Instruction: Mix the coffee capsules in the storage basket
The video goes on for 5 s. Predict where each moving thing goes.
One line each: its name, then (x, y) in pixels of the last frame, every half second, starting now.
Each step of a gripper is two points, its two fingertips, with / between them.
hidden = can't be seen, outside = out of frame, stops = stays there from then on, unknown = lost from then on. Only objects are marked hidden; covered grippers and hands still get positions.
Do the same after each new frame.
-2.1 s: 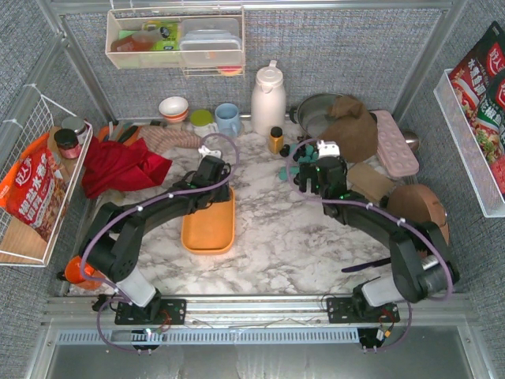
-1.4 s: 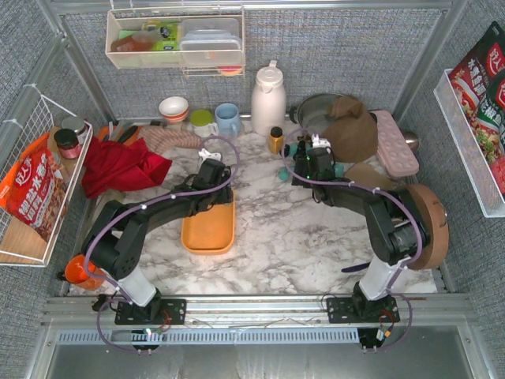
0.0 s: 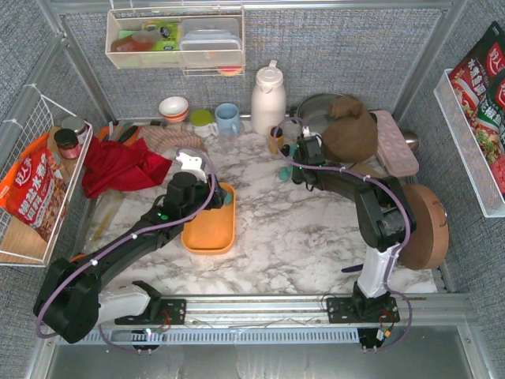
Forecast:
black coffee capsule: (297, 179) (296, 173) (291, 186) (281, 191) (276, 192) (275, 192) (264, 184) (246, 170) (217, 192) (209, 198) (210, 199)
robot's left gripper: (211, 191)/(226, 191) (218, 190)/(235, 195) (247, 185)/(262, 208) (269, 181)/(279, 204) (273, 181)/(282, 201) (275, 186)/(281, 198) (266, 189)/(272, 200) (238, 173)/(249, 176) (207, 190)/(219, 190) (202, 203)/(213, 204) (204, 202)/(215, 204)
robot's right gripper: (295, 172)/(301, 172) (295, 165)/(301, 166) (292, 179)/(298, 178) (283, 184)/(287, 184) (279, 185)/(282, 184) (278, 185)/(281, 185) (281, 184)/(290, 183) (300, 187)/(315, 184) (302, 191)/(316, 188) stops

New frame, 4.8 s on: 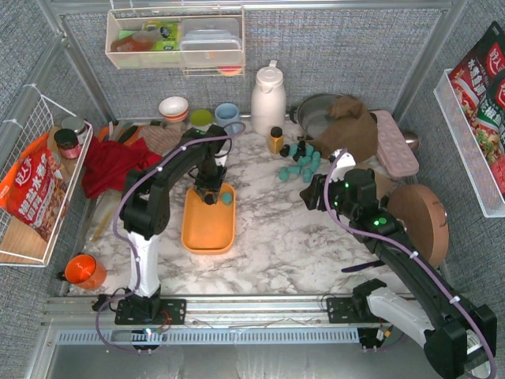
teal coffee capsule: (284, 174) (284, 174) (284, 174) (284, 174) hidden hidden hidden hidden hidden hidden (283, 205)
robot's left gripper: (206, 201)/(216, 203) (205, 201)/(218, 203) (207, 189)/(221, 191) (203, 182)/(220, 183) (187, 182)/(214, 184) (173, 186)/(201, 187) (173, 188)/(201, 189) (172, 187)/(200, 188) (172, 186)/(200, 187) (188, 187)/(214, 194) (233, 188)/(248, 213)
robot's right gripper: (301, 192)/(315, 189) (300, 193)/(313, 190) (299, 194)/(312, 190) (298, 197)/(312, 195) (275, 183)/(295, 181) (272, 167)/(289, 167) (275, 173)/(290, 172) (279, 176)/(290, 175) (283, 175)/(292, 174) (289, 183)/(298, 179) (288, 206)/(296, 200)

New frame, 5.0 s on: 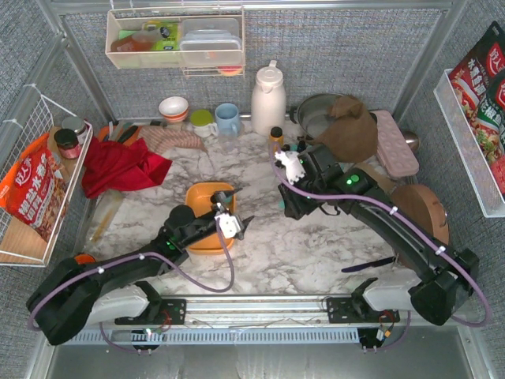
teal coffee capsule: (283, 205) (275, 223) (273, 225) (265, 220) (236, 195) (206, 192) hidden hidden hidden (205, 203) (205, 203)
robot's left gripper: (242, 189)/(254, 216) (269, 201)/(272, 224) (276, 212)/(277, 227) (273, 217)/(274, 225) (236, 198)/(243, 204) (203, 198)/(211, 197) (196, 201)/(203, 199) (196, 200)/(209, 197) (195, 187)/(212, 183) (193, 185)/(218, 182) (204, 179)/(230, 178)
robot's right gripper: (286, 213)/(294, 206) (280, 231)/(287, 224) (279, 232)/(285, 225) (276, 233)/(286, 221) (284, 216)/(300, 201) (292, 201)/(311, 191) (297, 181)/(315, 180) (301, 180)/(313, 181) (302, 176)/(311, 177) (304, 179)/(310, 180) (287, 192)/(293, 188)

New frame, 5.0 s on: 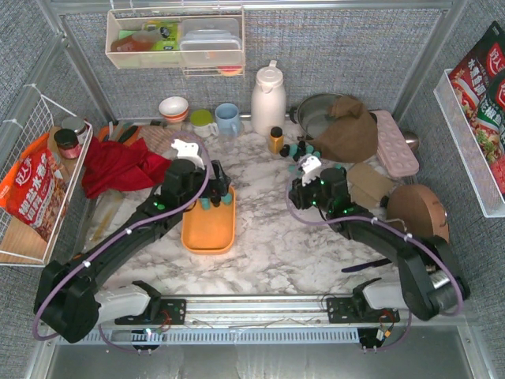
teal coffee capsule: hidden (275, 208) hidden hidden hidden hidden hidden hidden hidden (229, 211) (229, 211)
robot's left gripper: (204, 179)/(230, 178) (229, 181)/(246, 183) (266, 195)/(283, 204) (267, 202)/(283, 212) (272, 204)/(281, 209) (231, 198)/(242, 201) (216, 211)/(227, 213) (220, 208)/(231, 210) (222, 208)/(235, 211) (221, 197)/(234, 199) (211, 187)/(226, 190)
robot's right gripper: (288, 192)/(293, 188) (273, 211)/(276, 203) (273, 213)/(275, 205) (273, 213)/(276, 205) (273, 214)/(276, 203) (277, 209)/(286, 191) (281, 206)/(291, 189) (280, 208)/(290, 190) (280, 209)/(289, 192) (281, 200)/(292, 184) (297, 170)/(311, 168)

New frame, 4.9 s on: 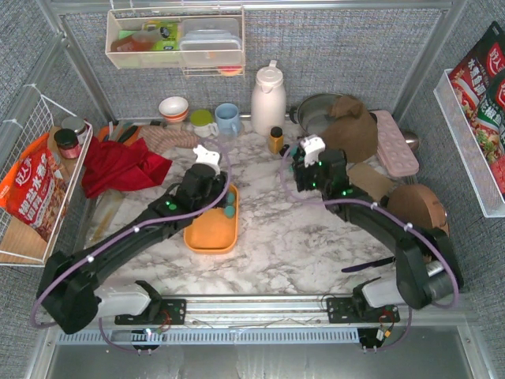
teal coffee capsule: (294, 169) hidden hidden hidden hidden hidden hidden hidden (288, 183) (278, 196) (276, 203)
robot's left gripper: (214, 190)/(229, 192) (195, 179)/(212, 182) (179, 191)/(197, 197) (178, 194)/(197, 201) (177, 194)/(196, 200) (176, 194)/(195, 200) (175, 194)/(194, 200) (175, 189)/(194, 195) (193, 178)/(211, 180) (238, 178)/(253, 180) (261, 189)/(277, 194)
robot's right gripper: (294, 175)/(308, 168) (288, 173)/(300, 179) (286, 160)/(295, 175) (295, 164)/(302, 179) (296, 171)/(304, 181) (294, 176)/(304, 180) (299, 176)/(301, 177) (296, 171)/(302, 171) (286, 188)/(291, 185) (275, 203)/(279, 197) (272, 205)/(275, 199)

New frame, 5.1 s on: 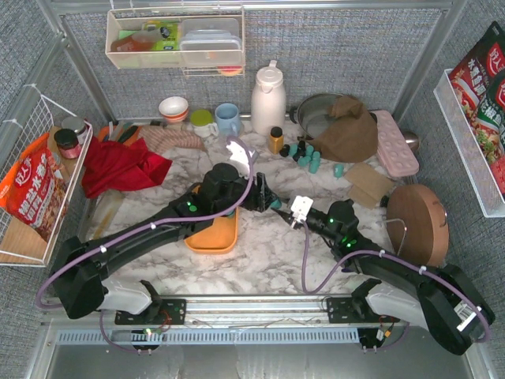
teal coffee capsule: (275, 204) (277, 205) hidden hidden hidden hidden hidden (219, 211) stops
robot's left gripper: (262, 190)/(277, 196) (267, 196)/(282, 201) (271, 200)/(281, 203) (255, 191)/(266, 193) (207, 208)/(218, 207) (209, 207)/(221, 207) (213, 209)/(224, 208) (212, 208)/(226, 207) (209, 198)/(223, 197) (186, 182)/(215, 184) (172, 188)/(202, 192)
robot's right gripper: (272, 206)/(275, 199) (272, 206)/(275, 199) (273, 206)/(276, 200) (271, 211)/(278, 196) (276, 206)/(286, 190) (275, 207)/(287, 190) (275, 208)/(287, 189) (275, 208)/(287, 189) (272, 207)/(290, 183) (316, 163)/(332, 165) (313, 168)/(326, 171)

